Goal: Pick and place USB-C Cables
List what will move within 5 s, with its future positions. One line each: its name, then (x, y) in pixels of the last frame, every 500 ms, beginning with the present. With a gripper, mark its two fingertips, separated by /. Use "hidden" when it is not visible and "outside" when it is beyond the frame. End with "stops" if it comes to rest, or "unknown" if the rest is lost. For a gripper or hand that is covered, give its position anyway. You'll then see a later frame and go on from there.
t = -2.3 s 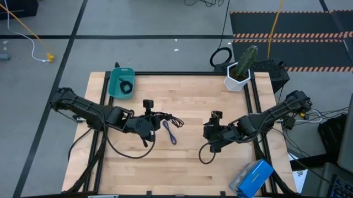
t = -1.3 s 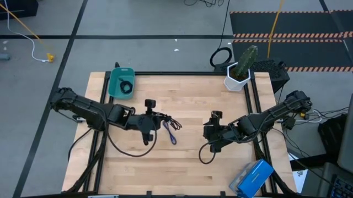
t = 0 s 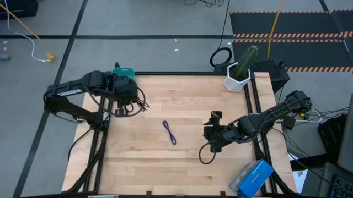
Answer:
black bundled cable: (138, 102) (136, 96) (135, 84) (133, 78) (130, 77) (126, 76) (126, 77) (126, 80) (127, 83) stops
robot's left gripper: (131, 99)/(131, 100) (129, 93)/(129, 94) (127, 82)/(127, 83) (126, 76)/(126, 77) (123, 69)/(123, 69) (118, 69)/(118, 69) (120, 77)/(120, 77) (122, 80)/(122, 80) (123, 80)/(124, 81) stops

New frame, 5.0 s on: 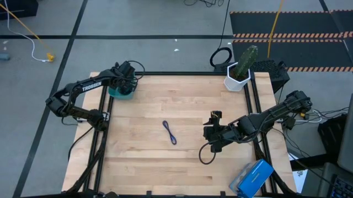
robot's left gripper: (123, 80)/(126, 82) (125, 81)/(129, 83) (132, 79)/(136, 82) (143, 86)/(147, 91) (153, 106)/(154, 111) (157, 113)/(157, 119) (171, 123)/(170, 129) (172, 127)/(170, 133) (162, 118)/(160, 123) (166, 119)/(163, 124) (170, 128)/(167, 132)

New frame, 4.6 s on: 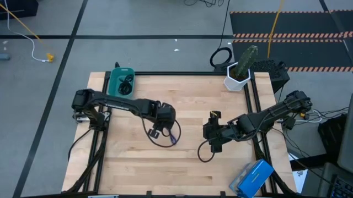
blue bundled cable: (170, 133) (170, 133) (170, 133) (171, 133) (172, 133) hidden hidden hidden (143, 108) (130, 97) (124, 91)
robot's left gripper: (167, 121)/(165, 126) (170, 128)/(167, 132) (169, 130)/(167, 132) (168, 130)/(167, 131) (168, 131)/(168, 132) (164, 133)/(163, 134) (156, 129)/(156, 130) (153, 120)/(152, 121) (139, 108)/(139, 109) (126, 98)/(126, 99) (120, 93)/(120, 94)

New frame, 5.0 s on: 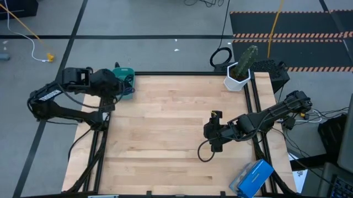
blue bundled cable: (124, 91) (122, 83) (121, 73) (120, 70) (123, 77) (125, 82) (126, 84) (127, 84) hidden hidden (127, 84)
robot's left gripper: (120, 93)/(120, 94) (120, 80)/(120, 81) (116, 72)/(116, 72) (113, 68)/(114, 69) (117, 76)/(118, 76) (121, 79)/(122, 79) (123, 83)/(124, 83) (123, 83)/(128, 84) (140, 77)/(145, 80) (156, 82)/(159, 87) (172, 105)/(173, 110)
robot's right gripper: (204, 135)/(204, 126) (204, 135)/(204, 126) (204, 135)/(204, 126) (205, 135)/(205, 126) (205, 135)/(205, 126) (205, 135)/(205, 126) (205, 135)/(205, 126) (205, 135)/(205, 126) (203, 136)/(203, 126) (198, 131)/(199, 124) (207, 132)/(207, 132)

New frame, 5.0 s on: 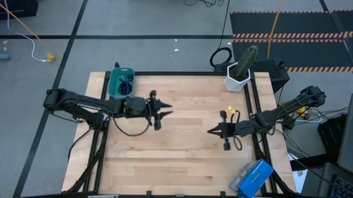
robot's left gripper: (172, 105)/(173, 110) (171, 116)/(171, 117) (158, 114)/(158, 114) (151, 112)/(151, 112) (151, 112)/(151, 113) (150, 112)/(150, 112) (148, 114)/(148, 115) (148, 115)/(148, 115) (147, 115)/(147, 115) (145, 113)/(145, 113) (141, 113)/(141, 113)
robot's right gripper: (207, 132)/(207, 132) (215, 128)/(215, 128) (214, 126)/(214, 126) (214, 126)/(214, 126) (216, 123)/(216, 123) (220, 119)/(220, 119) (223, 122)/(223, 122) (222, 119)/(222, 119) stops

